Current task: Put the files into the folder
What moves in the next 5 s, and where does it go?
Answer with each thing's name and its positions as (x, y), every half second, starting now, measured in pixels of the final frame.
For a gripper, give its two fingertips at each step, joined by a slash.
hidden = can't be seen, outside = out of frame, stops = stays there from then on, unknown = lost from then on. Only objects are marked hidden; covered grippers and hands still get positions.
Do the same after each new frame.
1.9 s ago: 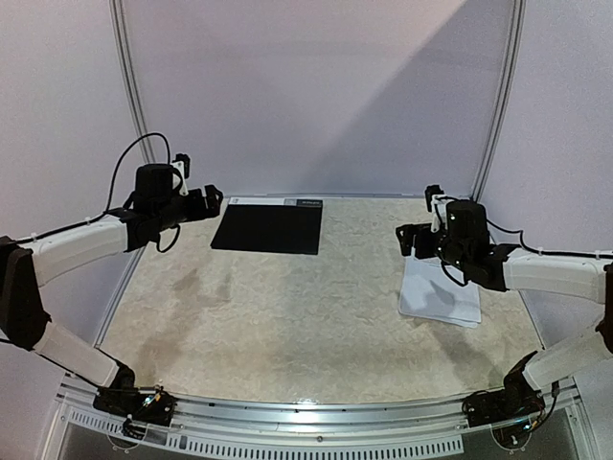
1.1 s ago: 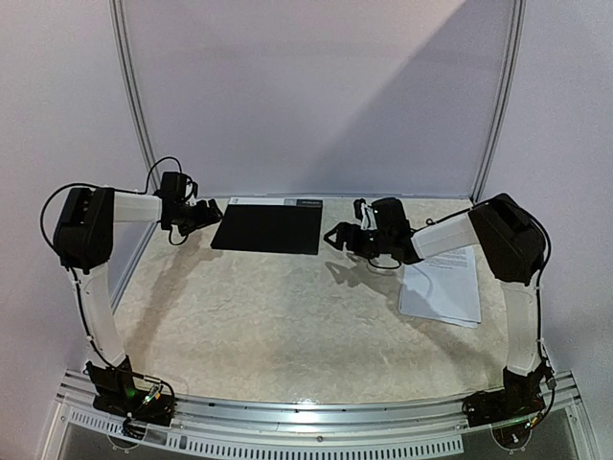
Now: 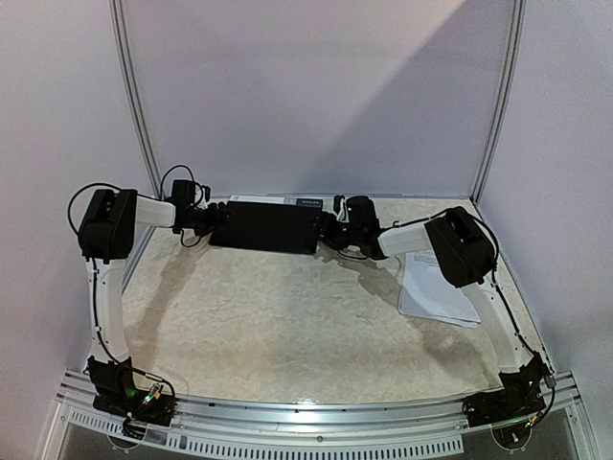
black folder: (269, 225) (270, 222) (272, 240) (278, 255) (277, 256) (277, 256) (277, 256) (277, 256) (272, 255) stops
robot's left gripper: (218, 226)/(234, 217) (218, 225)/(234, 217) (204, 204)/(228, 203) (263, 234)/(279, 264) (280, 245)/(287, 274) (230, 180)/(260, 195) (224, 213)/(251, 220) (220, 216)/(247, 222) (217, 212)/(244, 217) (218, 216)/(245, 222) (221, 222)/(247, 228)
robot's right gripper: (303, 224)/(315, 233) (308, 219)/(308, 219) (317, 244)/(317, 245) (329, 247)/(329, 248) (327, 244)/(327, 245) (327, 226)/(336, 241) (329, 232)/(341, 243) (329, 235)/(340, 247) (326, 234)/(332, 244) stops

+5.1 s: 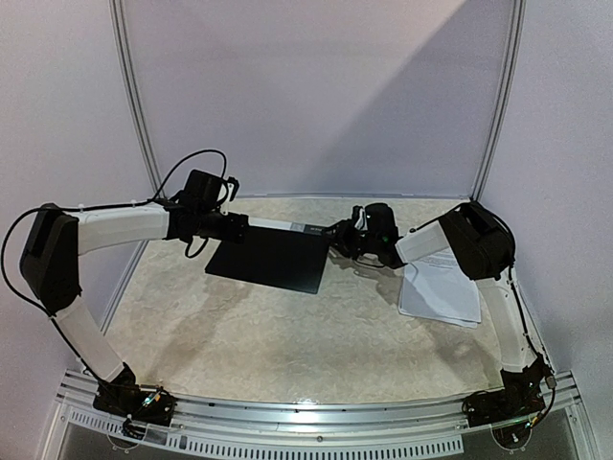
black folder: (271, 255) (266, 253) (263, 258) (268, 282) (267, 285) (268, 286) (272, 289) (283, 270) (299, 232) (309, 229) (349, 224)
robot's left gripper: (221, 223)/(248, 229) (224, 225)/(250, 231) (250, 229)/(274, 247) (269, 256)/(281, 294) (292, 293)/(294, 326) (297, 274)/(297, 274) (295, 240)/(295, 240) (281, 199)/(281, 199) (264, 158)/(264, 158) (234, 161)/(237, 161) (208, 186)/(217, 183)
robot's right gripper: (322, 231)/(328, 239) (317, 231)/(320, 236) (314, 234)/(314, 234) (325, 252)/(325, 252) (325, 252)/(324, 253) (324, 248)/(323, 255) (331, 231)/(332, 255) (366, 234)/(380, 252) (376, 251)/(391, 260) (388, 231)/(388, 231) (399, 209)/(399, 209)

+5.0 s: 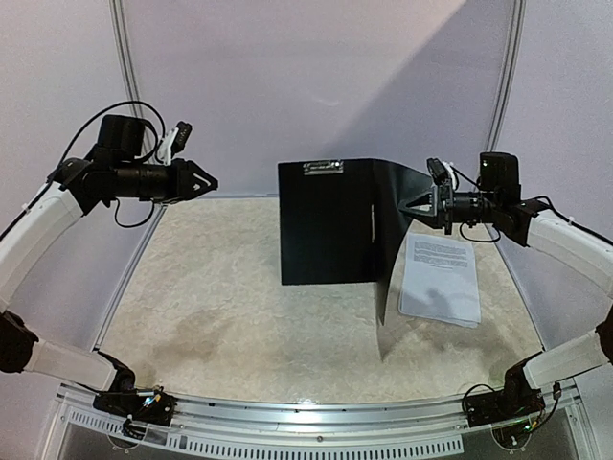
black folder: (350, 224) (301, 288) (272, 324) (268, 327) (264, 330) (273, 337) (283, 341) (281, 341) (275, 342) stops
robot's left gripper: (208, 186)/(217, 183) (183, 162)/(192, 161) (230, 251)/(240, 252) (262, 288)/(273, 294) (302, 333)/(308, 351) (354, 349)/(363, 364) (356, 330)/(369, 338) (340, 303)/(354, 307) (320, 303)/(335, 308) (337, 321)/(350, 336) (332, 390)/(334, 411)
robot's right gripper: (399, 209)/(399, 209) (357, 227)/(357, 227) (357, 278)/(359, 283) (372, 271)/(373, 271) (370, 272)/(376, 276) (409, 229)/(426, 234) (402, 318)/(416, 318) (392, 338)/(411, 340) (371, 336)/(388, 340) (366, 335)/(383, 339) (365, 335)/(374, 337)

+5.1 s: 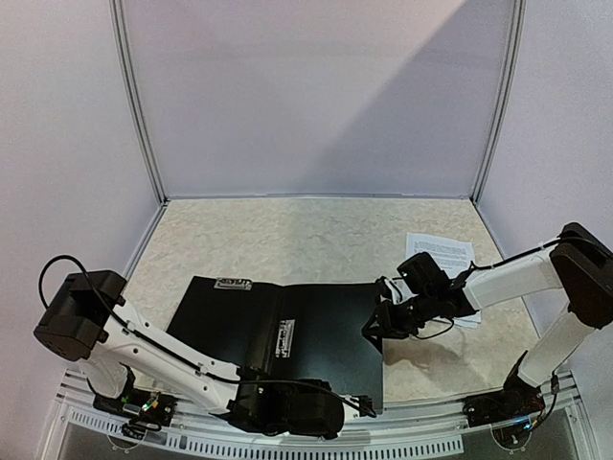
black folder: (272, 342) (265, 336) (269, 329) (270, 325) (270, 328) (270, 332) (271, 333) (271, 332) (274, 331) (281, 330) (283, 330)
robot's left gripper: (329, 390)/(330, 410) (334, 378)/(336, 397) (340, 350)/(344, 369) (357, 339)/(364, 361) (236, 253)/(276, 264) (243, 285)/(260, 284) (262, 302)/(273, 300) (268, 310)/(272, 309) (275, 310)/(275, 310) (281, 313)/(281, 313) (280, 315)/(280, 315)
robot's right gripper: (362, 332)/(372, 334) (351, 317)/(360, 319) (352, 294)/(370, 295) (343, 263)/(358, 265) (331, 305)/(346, 303) (324, 320)/(352, 311) (328, 314)/(351, 308) (326, 316)/(348, 310) (323, 322)/(344, 315) (308, 321)/(324, 318) (297, 336)/(306, 336)

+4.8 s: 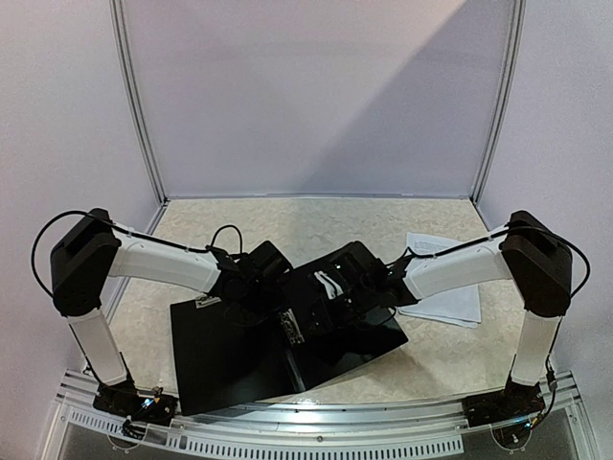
robot's left gripper: (280, 315)/(280, 315) (280, 316)/(280, 316) (280, 316)/(280, 316) (280, 316)/(280, 316) (280, 317)/(280, 317) (279, 316)/(279, 316) (277, 311)/(277, 311) (282, 308)/(282, 308) (287, 298)/(289, 298) (278, 253)/(294, 256) (278, 304)/(290, 311)
robot's right gripper: (301, 332)/(310, 331) (288, 337)/(296, 336) (293, 344)/(299, 344) (295, 346)/(298, 346) (295, 346)/(296, 346) (301, 343)/(301, 343) (304, 336)/(304, 336) (306, 318)/(310, 318) (320, 297)/(334, 297) (363, 269)/(381, 269) (370, 300)/(386, 298)

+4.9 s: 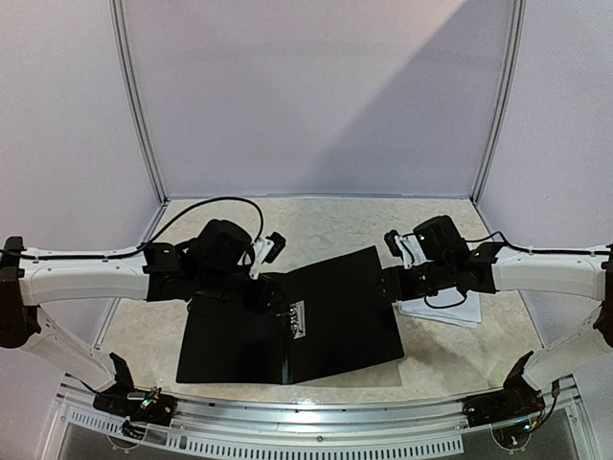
robot's left gripper: (279, 294)/(287, 298) (273, 309)/(290, 323) (274, 297)/(287, 309) (283, 273)/(296, 283) (299, 237)/(318, 245) (364, 254)/(382, 262) (389, 275)/(404, 279) (399, 289)/(410, 290) (401, 298)/(410, 298) stops
robot's right gripper: (369, 290)/(386, 288) (368, 315)/(384, 313) (364, 323)/(380, 321) (359, 322)/(374, 320) (359, 308)/(378, 306) (437, 260)/(460, 269) (465, 277)/(487, 288) (462, 288)/(483, 299) (460, 289)/(480, 300) (459, 284)/(478, 296) (458, 282)/(477, 295)

